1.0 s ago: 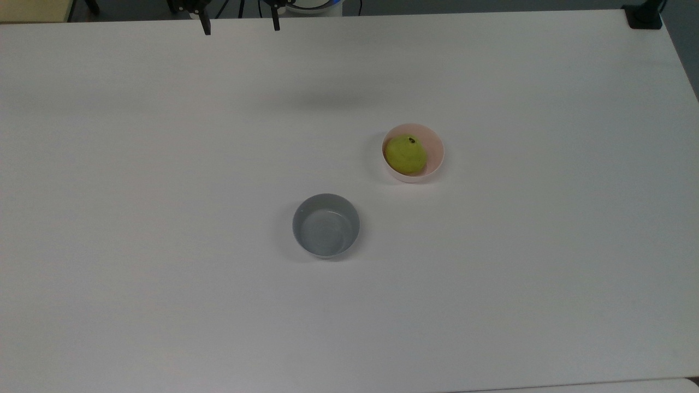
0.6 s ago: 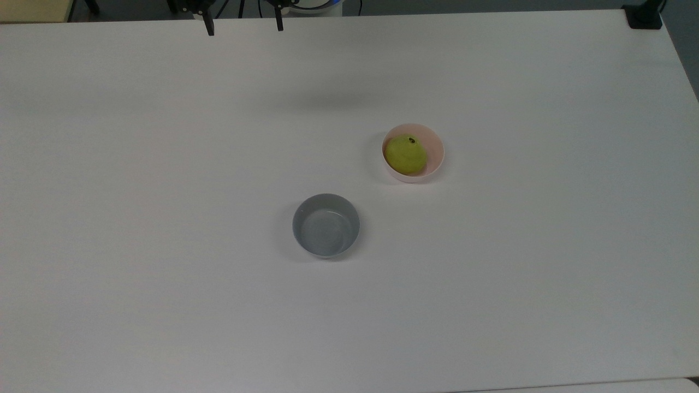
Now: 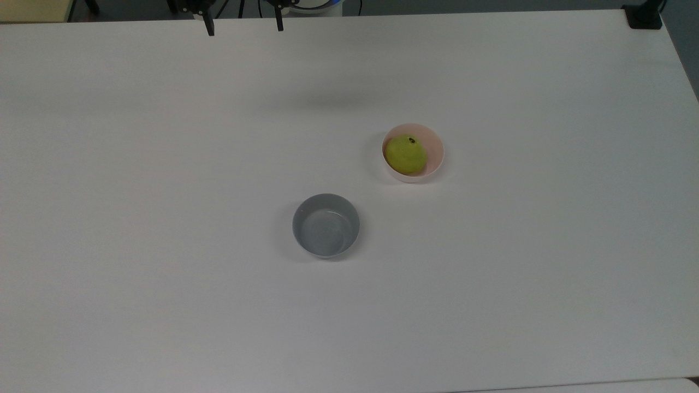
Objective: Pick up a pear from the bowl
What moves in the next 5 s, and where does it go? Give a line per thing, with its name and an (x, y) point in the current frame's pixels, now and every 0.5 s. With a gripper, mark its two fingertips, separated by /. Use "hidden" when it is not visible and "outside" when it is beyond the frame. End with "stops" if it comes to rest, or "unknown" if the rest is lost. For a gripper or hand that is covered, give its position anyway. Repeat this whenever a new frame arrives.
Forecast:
green pear: (406, 154) (406, 154) (406, 154) (406, 154) (406, 154) (406, 154) (406, 154) (406, 155) (408, 155) (408, 147) (399, 125)
gripper: (215, 32)/(281, 29) (216, 32)/(282, 29) (214, 37)/(276, 21) (238, 31)/(298, 12) (292, 45)/(352, 27) (382, 102)/(440, 92) (392, 146)/(445, 138) (403, 161)/(447, 154) (413, 165)/(437, 161) (417, 160)/(441, 155) (403, 127)/(430, 123)

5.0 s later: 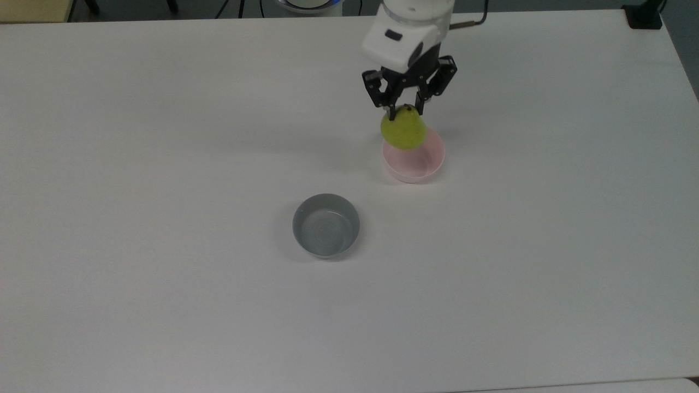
green pear: (403, 128) (359, 98) (260, 70) (161, 67) (114, 106) (128, 143) (141, 159) stops
gripper: (407, 131)/(434, 127) (358, 93)/(388, 90) (248, 58)/(279, 53) (133, 47)/(163, 40) (92, 96)/(119, 93) (107, 136)/(133, 132) (122, 152)/(146, 149) (116, 152)/(153, 148) (109, 127)/(161, 121) (130, 29)/(184, 28) outside

